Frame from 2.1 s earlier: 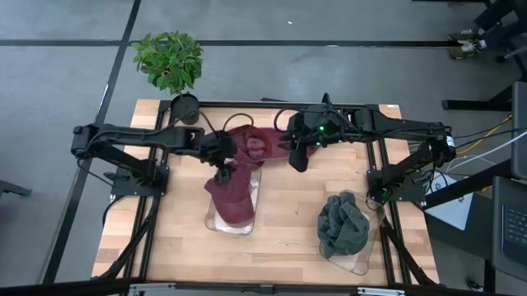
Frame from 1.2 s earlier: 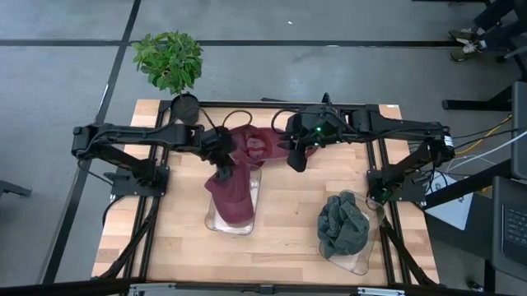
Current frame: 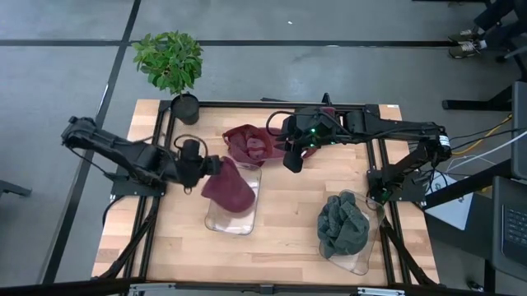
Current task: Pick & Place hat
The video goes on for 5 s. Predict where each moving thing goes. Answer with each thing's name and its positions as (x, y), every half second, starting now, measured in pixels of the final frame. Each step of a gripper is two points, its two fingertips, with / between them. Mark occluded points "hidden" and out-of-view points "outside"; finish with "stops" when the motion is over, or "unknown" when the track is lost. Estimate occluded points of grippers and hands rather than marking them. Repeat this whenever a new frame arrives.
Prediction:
maroon baseball cap: (256, 145) (256, 145) (256, 145) (256, 145) (256, 145) (256, 145) (256, 145) (256, 145) (257, 143) (260, 133) (263, 124)
robot's left gripper: (222, 163)/(222, 163) (227, 180)/(228, 180) (219, 187)/(224, 187) (206, 153)/(212, 159) (204, 135)/(210, 143) (206, 124)/(212, 131) (210, 122)/(217, 129) (214, 128)/(220, 136) stops
robot's right gripper: (274, 146)/(276, 140) (274, 146)/(276, 140) (274, 146)/(276, 140) (278, 150)/(278, 144) (283, 160)/(283, 154) (276, 160)/(277, 150) (278, 154)/(280, 141) (276, 163)/(277, 152) (275, 167)/(275, 157) (274, 160)/(274, 158) (279, 142)/(280, 142)

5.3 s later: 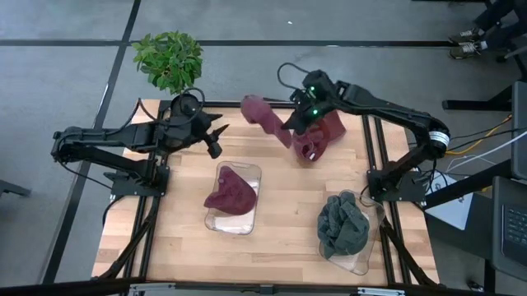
maroon baseball cap: (265, 118) (254, 114) (252, 113) (252, 115) (255, 120) (258, 125) (231, 171) (237, 140) (248, 132) (248, 143) (244, 168)
robot's left gripper: (222, 117)/(228, 125) (225, 106)/(233, 118) (225, 99)/(236, 114) (233, 103)/(237, 109) (235, 117)/(236, 118) (236, 134)/(236, 135) (229, 156)/(228, 157) (235, 124)/(235, 125) (243, 109)/(243, 109) (248, 114)/(248, 114) (246, 157)/(246, 157)
robot's right gripper: (281, 129)/(281, 129) (273, 121)/(273, 121) (272, 118)/(272, 118) (272, 118)/(272, 118) (279, 121)/(278, 121) (282, 120)/(281, 120) (286, 128)/(283, 126) (273, 129)/(269, 122) (259, 123)/(258, 112) (256, 125)/(255, 105) (259, 131)/(255, 112)

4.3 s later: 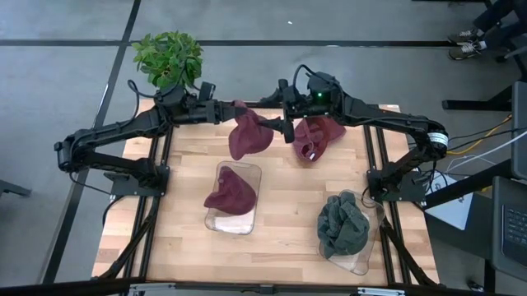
maroon baseball cap: (249, 133) (245, 158) (239, 181) (238, 169) (247, 154) (253, 146) (256, 148) (258, 159) (258, 177) (255, 182) (242, 187)
robot's left gripper: (247, 110)/(247, 110) (248, 144)/(248, 143) (243, 169)/(243, 169) (238, 161)/(238, 161) (245, 129)/(245, 129) (251, 121)/(252, 121) (252, 122)/(252, 122) (250, 134)/(249, 136) (236, 166)/(230, 168) (229, 176)/(222, 180) (224, 174)/(218, 181)
robot's right gripper: (257, 122)/(256, 106) (257, 127)/(255, 109) (259, 131)/(256, 113) (262, 139)/(260, 122) (254, 138)/(253, 119) (248, 140)/(246, 122) (248, 137)/(248, 133) (252, 147)/(252, 146) (250, 161)/(250, 161) (253, 165)/(253, 164) (237, 177)/(238, 176)

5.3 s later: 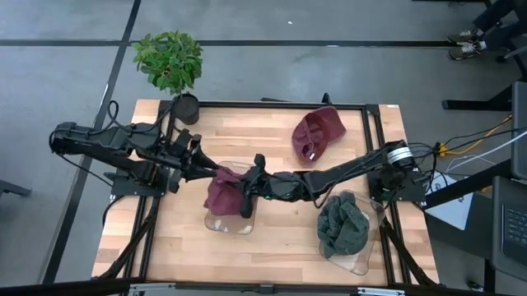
maroon baseball cap: (231, 190) (229, 188) (231, 182) (235, 179) (236, 181) (234, 180) (233, 180) (233, 187) (234, 190) (233, 193) (230, 197)
robot's left gripper: (220, 169)/(217, 175) (214, 168)/(213, 172) (210, 169)/(209, 172) (206, 160)/(205, 163) (206, 157)/(206, 161) (207, 156)/(206, 159) (206, 157)/(206, 160) (206, 157)/(206, 160) stops
robot's right gripper: (226, 179)/(226, 178) (227, 175)/(227, 174) (228, 170)/(228, 170) (243, 170)/(243, 170) (239, 171)/(239, 171) (237, 172)/(237, 172) (234, 170)/(235, 169) (239, 180)/(239, 179) (242, 182)/(242, 182) (238, 193)/(239, 192) (233, 197)/(234, 191)

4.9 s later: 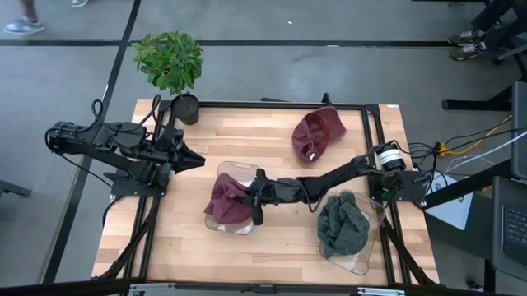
maroon baseball cap: (317, 133) (317, 133) (317, 133) (317, 133) (317, 133) (317, 133) (317, 133) (317, 133) (317, 133) (311, 133) (284, 125)
robot's left gripper: (206, 161)/(205, 164) (205, 169)/(204, 172) (215, 184)/(214, 188) (238, 184)/(237, 188) (235, 193)/(234, 196) (220, 189)/(219, 192) (222, 183)/(222, 187) (217, 149)/(218, 152) (213, 139)/(214, 142) (211, 125)/(213, 128) (220, 120)/(224, 128)
robot's right gripper: (233, 197)/(234, 193) (231, 203)/(230, 190) (240, 186)/(238, 169) (260, 171)/(259, 155) (267, 171)/(268, 155) (283, 171)/(283, 155) (295, 160)/(298, 145) (305, 143)/(315, 135) (300, 134)/(310, 129) (302, 136)/(302, 135) (276, 105)/(276, 105)

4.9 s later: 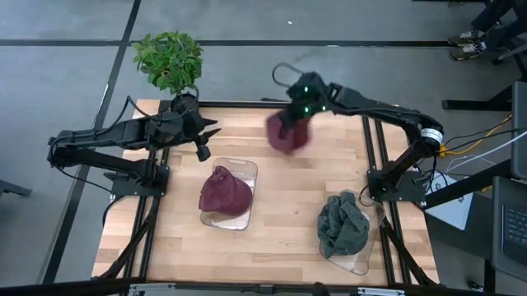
maroon baseball cap: (288, 131) (265, 103) (262, 111) (265, 111) (257, 112) (249, 116) (239, 122) (238, 133) (238, 144) (240, 145) (245, 144)
robot's left gripper: (217, 123)/(220, 129) (227, 94)/(235, 104) (243, 102)/(248, 108) (246, 106)/(249, 114) (246, 100)/(249, 107) (245, 101)/(245, 102) (228, 105)/(228, 106) (232, 128)/(232, 130) (234, 125)/(234, 126) (236, 122)/(237, 123) (242, 120)/(242, 121)
robot's right gripper: (279, 116)/(280, 116) (271, 78)/(271, 78) (268, 85)/(268, 84) (267, 82)/(267, 82) (263, 87)/(263, 86) (264, 94)/(264, 93) (272, 111)/(272, 107) (257, 123)/(254, 111) (245, 135)/(240, 124) (246, 136)/(238, 126) (244, 135)/(240, 129)

